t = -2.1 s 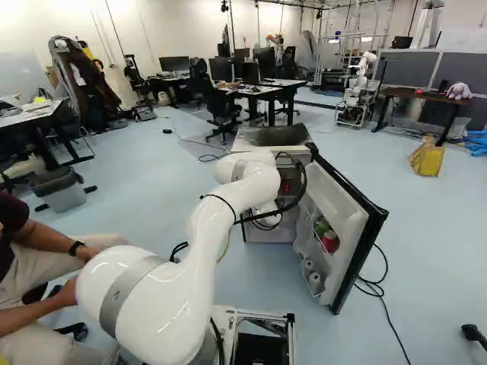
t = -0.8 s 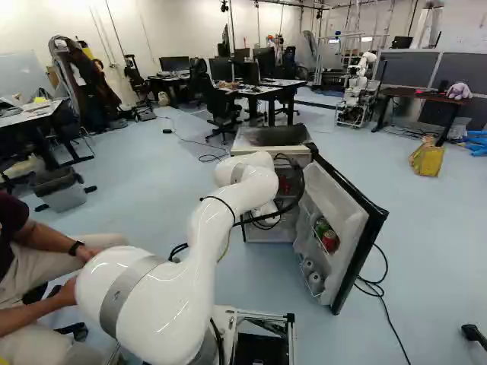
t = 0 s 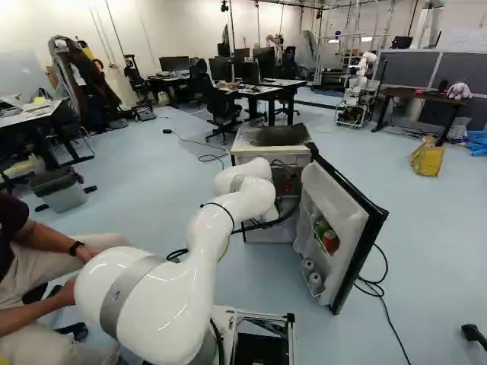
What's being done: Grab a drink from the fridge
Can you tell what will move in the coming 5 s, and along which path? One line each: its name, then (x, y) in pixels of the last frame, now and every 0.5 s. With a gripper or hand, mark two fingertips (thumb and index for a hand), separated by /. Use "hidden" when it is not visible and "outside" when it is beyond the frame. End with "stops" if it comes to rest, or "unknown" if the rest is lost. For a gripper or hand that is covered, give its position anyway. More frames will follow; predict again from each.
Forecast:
white game controller: hidden hidden hidden hidden hidden hidden (79, 267) (73, 266) (64, 263) (54, 261) (45, 262)
robot gripper: (255, 188)/(278, 188) (257, 186)/(275, 186) (261, 186)/(271, 186) (261, 187)/(271, 187) (261, 188)/(271, 188) (261, 189)/(272, 189) (262, 189)/(273, 189) (263, 188)/(275, 188) stops
hand on the left: (84, 277)/(95, 287) (85, 279)/(95, 289) (85, 278)/(95, 289) (85, 278)/(95, 289) (85, 278)/(95, 289) (85, 275)/(94, 286) (79, 271)/(86, 283) (68, 268)/(77, 280) (58, 266)/(70, 276) (48, 263)/(63, 272) (37, 264)/(54, 273)
hand on the right: (90, 265)/(106, 256) (90, 265)/(106, 256) (89, 265)/(105, 257) (87, 265)/(104, 258) (86, 265)/(102, 258) (84, 265)/(101, 257) (76, 264)/(97, 255) (65, 261)/(89, 255) (55, 258)/(80, 255) (46, 255)/(71, 255) (37, 255)/(62, 257)

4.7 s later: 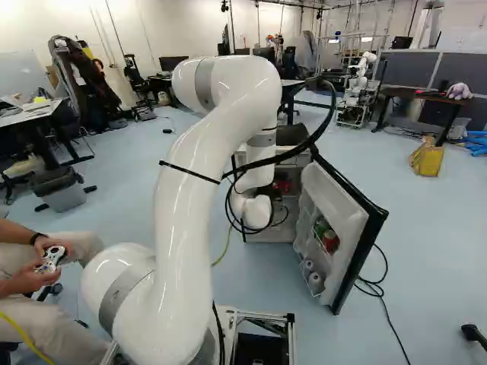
red soda can: (272, 189) (272, 185) (272, 182) (272, 179) (272, 174) (272, 170) (272, 166) (272, 159) (272, 151) (272, 145) (272, 140)
white game controller: (50, 260) (41, 263) (32, 267) (23, 270) stops
robot gripper: (265, 188)/(278, 188) (265, 185)/(278, 185) (265, 181)/(279, 181) (265, 178)/(279, 178) (264, 174)/(279, 174) (264, 169)/(280, 169) (264, 165)/(280, 165) (264, 158)/(280, 158) (264, 150)/(280, 150) (264, 143)/(280, 143) (264, 139)/(280, 139)
hand on the left: (43, 262)/(60, 271) (33, 266)/(50, 275) (24, 269)/(40, 278) (14, 273)/(30, 282) stops
hand on the right: (42, 253)/(67, 255) (34, 257)/(59, 258) (27, 261)/(50, 262) (19, 265)/(42, 265) stops

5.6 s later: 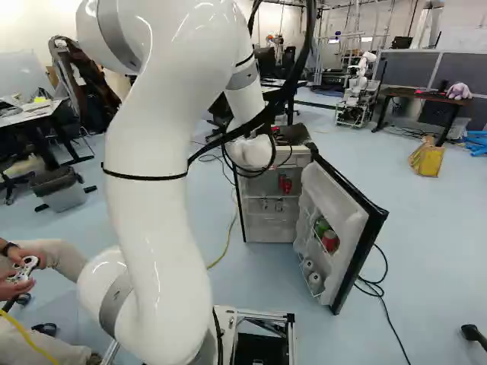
robot gripper: (265, 136)/(279, 136) (265, 135)/(279, 135) (265, 135)/(279, 135) (263, 137)/(283, 137) (264, 138)/(290, 138) (264, 139)/(296, 140) (270, 141)/(306, 142) (284, 143)/(323, 147) (300, 145)/(339, 151) (317, 147)/(355, 156) (331, 151)/(367, 163)
hand on the right: (22, 264)/(43, 265) (22, 265)/(43, 265) (19, 264)/(43, 265) (17, 264)/(42, 265) (15, 265)/(42, 265) (13, 266)/(41, 265) stops

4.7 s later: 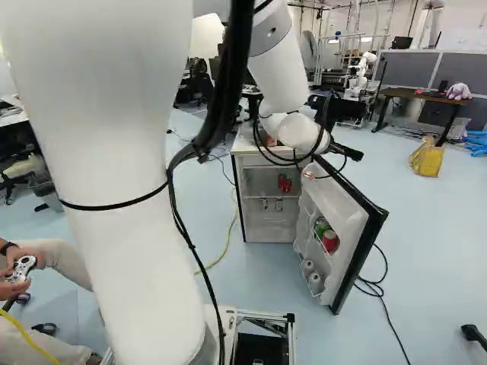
robot gripper: (324, 148)/(361, 158) (335, 153)/(370, 166) (344, 157)/(378, 172) (351, 160)/(384, 177) (357, 164)/(391, 182) (360, 168)/(392, 187) (357, 173)/(387, 194) (354, 178)/(381, 200) stops

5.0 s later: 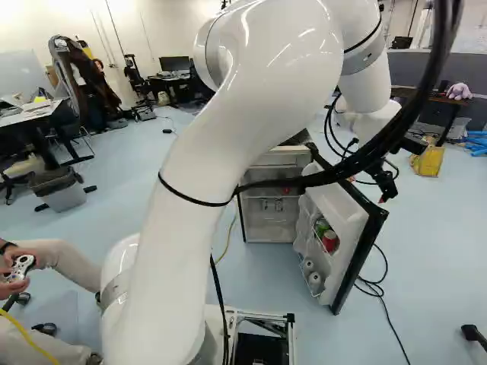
black mini fridge door: (336, 229) (336, 229) (333, 230) (322, 231) (311, 231) (301, 230) (290, 229) (284, 226) (282, 224) stops
robot gripper: (353, 179)/(380, 202) (348, 179)/(381, 200) (339, 180)/(378, 204) (330, 185)/(368, 210) (319, 188)/(357, 215) (306, 189)/(345, 217) (293, 191)/(332, 219) (292, 195)/(330, 221) (296, 199)/(332, 222) (291, 201)/(327, 222) (285, 203)/(322, 223)

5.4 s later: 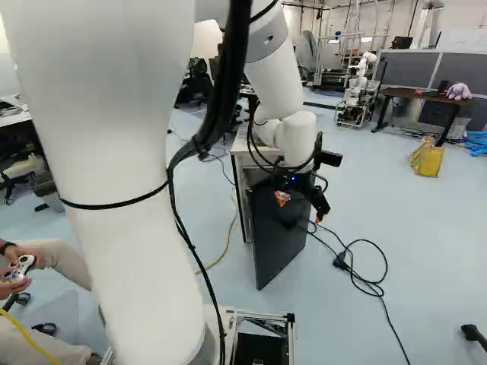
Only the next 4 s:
black mini fridge door: (281, 221) (281, 221) (280, 220) (279, 218) (278, 215) (276, 212) (275, 209) (274, 207) (273, 205)
robot gripper: (281, 205)/(317, 223) (279, 202)/(315, 215) (276, 198)/(313, 206) (273, 193)/(310, 199) (269, 189)/(305, 192) (265, 185)/(301, 186) (260, 182)/(295, 181) (256, 178)/(290, 177) (252, 175)/(285, 173)

